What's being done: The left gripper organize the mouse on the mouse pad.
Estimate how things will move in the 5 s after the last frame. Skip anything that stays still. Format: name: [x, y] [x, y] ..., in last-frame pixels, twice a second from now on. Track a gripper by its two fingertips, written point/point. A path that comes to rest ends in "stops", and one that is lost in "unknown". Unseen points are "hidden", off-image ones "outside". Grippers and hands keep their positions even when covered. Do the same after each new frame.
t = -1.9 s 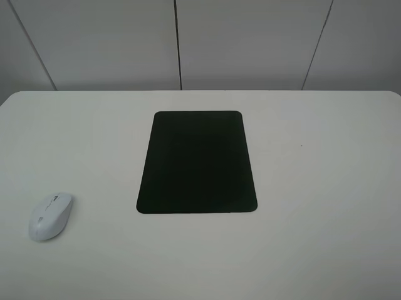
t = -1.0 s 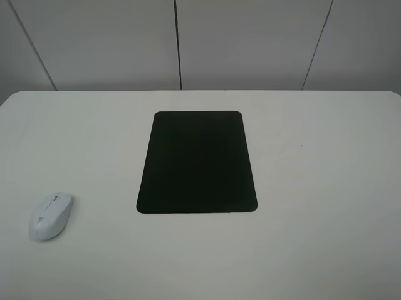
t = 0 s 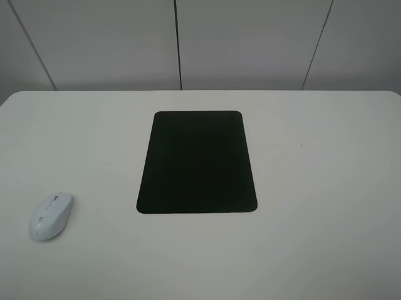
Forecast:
left gripper: outside outside outside [0, 210]/[30, 207] [0, 207]/[33, 204] [0, 216]/[41, 213] [8, 216]/[55, 213] [14, 212]/[62, 211] [22, 221]/[68, 219] [26, 225]/[70, 222] [26, 225]/[71, 222]

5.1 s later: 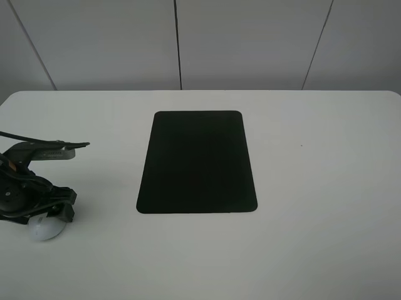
white computer mouse: [51, 216] [51, 216] [49, 217] [48, 217] [52, 197] [60, 159] [121, 136] [178, 135] [194, 143] [195, 148] [196, 147]
left gripper: [26, 224]/[71, 222] [27, 223]/[70, 221] [30, 222]/[67, 221] [30, 222]/[66, 221] [34, 201]/[71, 200] [42, 164]/[80, 162] [105, 139]/[138, 140] [164, 138]/[194, 139] [181, 146]/[209, 146] [182, 150]/[210, 150] [183, 150]/[210, 150]

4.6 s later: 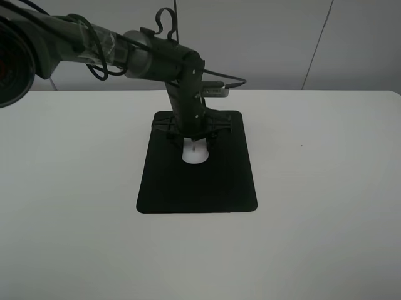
left gripper: [182, 151]/[210, 151] [183, 149]/[210, 149] [183, 148]/[210, 148] [183, 147]/[210, 147] [178, 148]/[209, 148] [174, 138]/[211, 139] [170, 116]/[210, 118] [146, 89]/[189, 91] [108, 63]/[157, 64] outside outside

